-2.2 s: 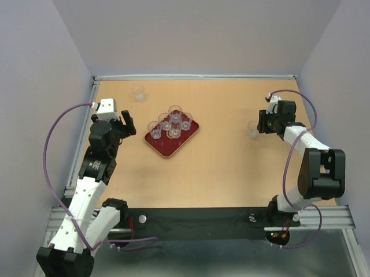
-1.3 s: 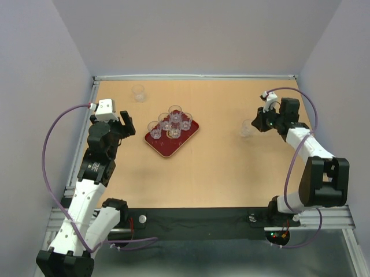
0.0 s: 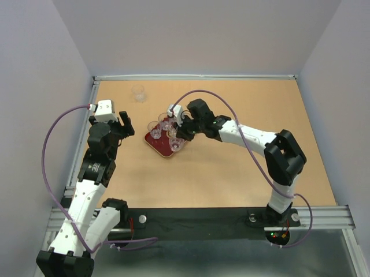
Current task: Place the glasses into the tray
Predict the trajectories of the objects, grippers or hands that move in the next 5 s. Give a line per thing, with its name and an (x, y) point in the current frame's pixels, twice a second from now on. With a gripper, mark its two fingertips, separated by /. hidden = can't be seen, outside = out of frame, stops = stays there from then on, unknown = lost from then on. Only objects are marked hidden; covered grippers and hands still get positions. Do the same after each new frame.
robot's left gripper: (111, 120)/(129, 118) (110, 120)/(128, 118) (110, 120)/(128, 118) (110, 120)/(128, 117) (110, 120)/(128, 118) (112, 118)/(130, 115) (127, 115)/(139, 108) (128, 97)/(137, 88) (130, 99)/(137, 92) (131, 96)/(137, 89) (133, 98)/(135, 97)
robot's right gripper: (177, 135)/(177, 135) (174, 134)/(174, 133) (175, 134)/(175, 133) (174, 136)/(177, 131) (173, 128)/(177, 122) (197, 116)/(201, 110) (237, 118)/(249, 111) (236, 122)/(247, 114) stops

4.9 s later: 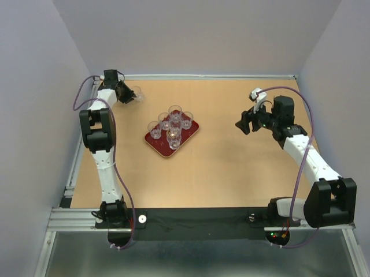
clear glass tumbler: (136, 94) (132, 92) (133, 105) (136, 129) (152, 140) (158, 143) stops
robot's left gripper: (134, 98)/(135, 96) (131, 99)/(132, 98) (120, 94)/(122, 93) (132, 131)/(133, 131) (152, 145)/(153, 144) (152, 144)/(154, 144) (153, 145)/(154, 145) (153, 146)/(154, 145) (152, 144)/(155, 143) (150, 143)/(157, 139) (136, 129)/(151, 125)

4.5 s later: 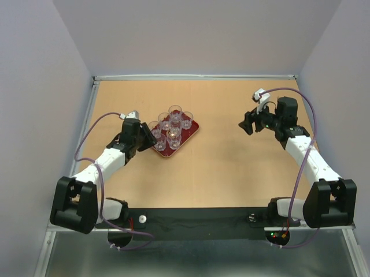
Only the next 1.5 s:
robot's left gripper: (150, 143)/(157, 139) (136, 129)/(151, 125) (101, 125)/(123, 119) (94, 128)/(117, 123)
robot's right gripper: (239, 124)/(250, 115) (242, 122)/(253, 113) (255, 113)/(273, 109) (276, 112)/(299, 116)

